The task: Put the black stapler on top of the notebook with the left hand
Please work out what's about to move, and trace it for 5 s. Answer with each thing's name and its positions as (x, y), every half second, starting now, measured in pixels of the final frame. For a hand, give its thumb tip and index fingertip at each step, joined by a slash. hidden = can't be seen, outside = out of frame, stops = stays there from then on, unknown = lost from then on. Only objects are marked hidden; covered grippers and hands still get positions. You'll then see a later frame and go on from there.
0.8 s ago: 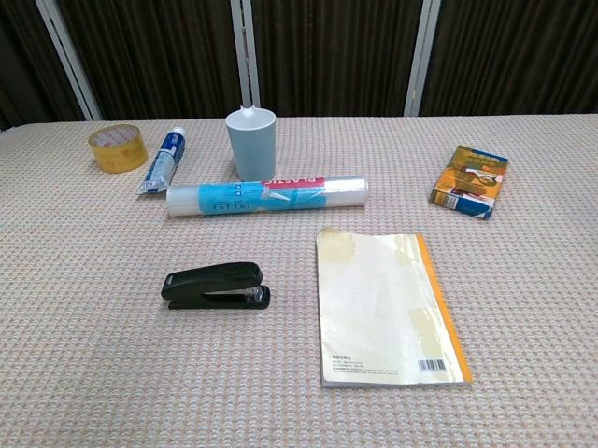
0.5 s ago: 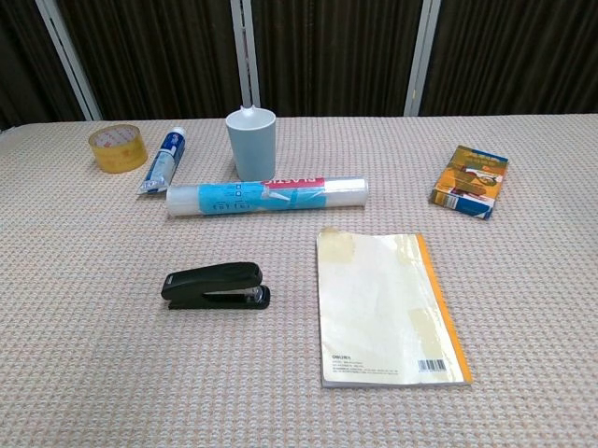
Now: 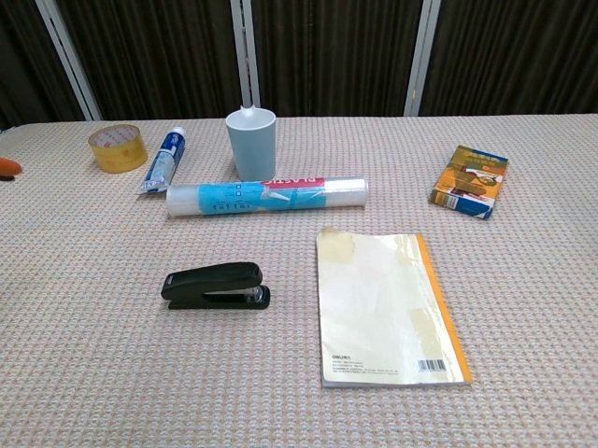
black stapler: (216, 286) (216, 286) (213, 288) (213, 284) (312, 273) (399, 269) (419, 285) (409, 295) (397, 307) (389, 311) (389, 311)
left robot hand: (0, 243)/(21, 169) (150, 289)/(176, 225) (193, 295)/(208, 249) (230, 294)/(235, 262) (331, 282)/(332, 248) (421, 277)/(419, 242) (443, 296)/(444, 262) (431, 306)/(434, 272) (415, 321)/(431, 270) (375, 311)/(414, 217) (336, 284)/(384, 164)

